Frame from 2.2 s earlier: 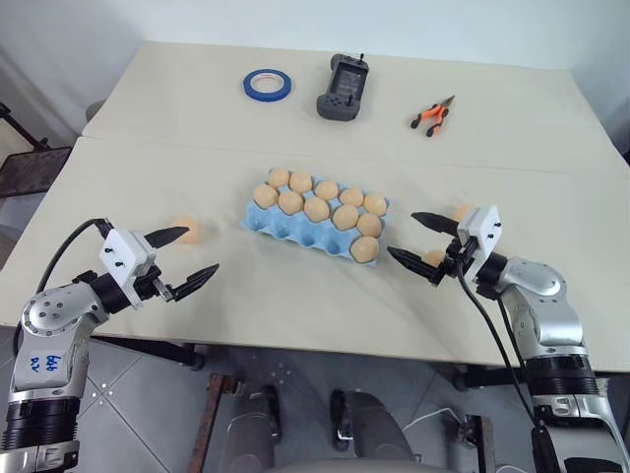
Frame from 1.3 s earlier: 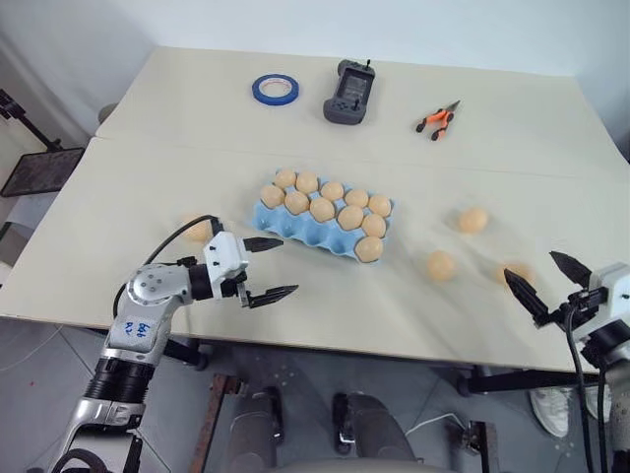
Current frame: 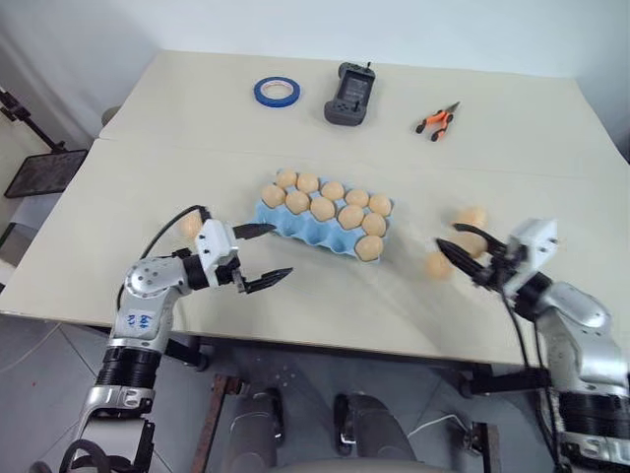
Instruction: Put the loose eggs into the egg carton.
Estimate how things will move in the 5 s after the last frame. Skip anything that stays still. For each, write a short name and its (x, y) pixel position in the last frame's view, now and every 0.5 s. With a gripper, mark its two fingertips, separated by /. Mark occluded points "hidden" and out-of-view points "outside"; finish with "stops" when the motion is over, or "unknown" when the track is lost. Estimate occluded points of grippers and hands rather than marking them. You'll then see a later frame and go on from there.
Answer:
brown egg: (470, 243) (360, 235) (342, 239) (344, 240) (345, 240) (345, 240) (345, 240) (342, 240) hidden (342, 240) (342, 240)
brown egg: (440, 265) hidden hidden (442, 266) (444, 267) (444, 268) (442, 265) (385, 234) (328, 224) (314, 231) (315, 231)
left gripper: (277, 227)/(293, 268) (250, 230)/(272, 267) (257, 230)/(279, 267) (271, 230)/(291, 269) (281, 231)/(297, 273) (296, 237)/(308, 281) (295, 238)/(307, 281) (254, 234)/(276, 271) (230, 234)/(258, 267) (243, 232)/(268, 266) (268, 229)/(289, 267)
right gripper: (452, 225)/(435, 237) (351, 212)/(332, 235) (383, 209)/(354, 238) (471, 229)/(432, 250) (516, 273)/(472, 289) (490, 271)/(450, 288) (443, 249)/(416, 265) (379, 217)/(359, 234) (323, 199)/(299, 227) (394, 210)/(362, 239) (483, 229)/(443, 247)

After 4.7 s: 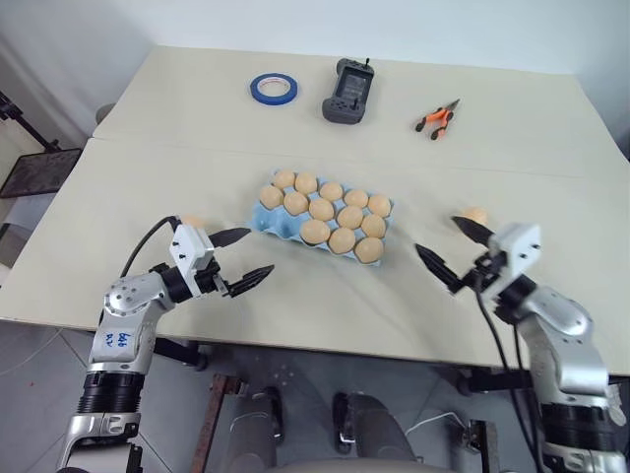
brown egg: (471, 219) (472, 219) (471, 219) (462, 217) (342, 202) (285, 218) (282, 223) (282, 224) (286, 224) (290, 223) (292, 223)
brown egg: (193, 229) (196, 229) (197, 229) (191, 230) (189, 230) (184, 231) (186, 232) (187, 232) (190, 230) (195, 229) (208, 211)
left gripper: (252, 230)/(275, 265) (279, 228)/(298, 268) (294, 226)/(311, 268) (282, 225)/(302, 266) (221, 232)/(249, 263) (198, 232)/(233, 259) (193, 227)/(229, 255) (136, 235)/(180, 252) (147, 224)/(190, 237) (176, 218)/(213, 231) (206, 198)/(225, 206)
right gripper: (451, 217)/(414, 243) (504, 237)/(462, 250) (497, 221)/(456, 231) (467, 204)/(439, 212) (343, 186)/(322, 205) (285, 188)/(264, 219) (344, 204)/(322, 243) (400, 231)/(377, 271) (402, 236)/(382, 280) (394, 236)/(375, 279) (397, 237)/(375, 278)

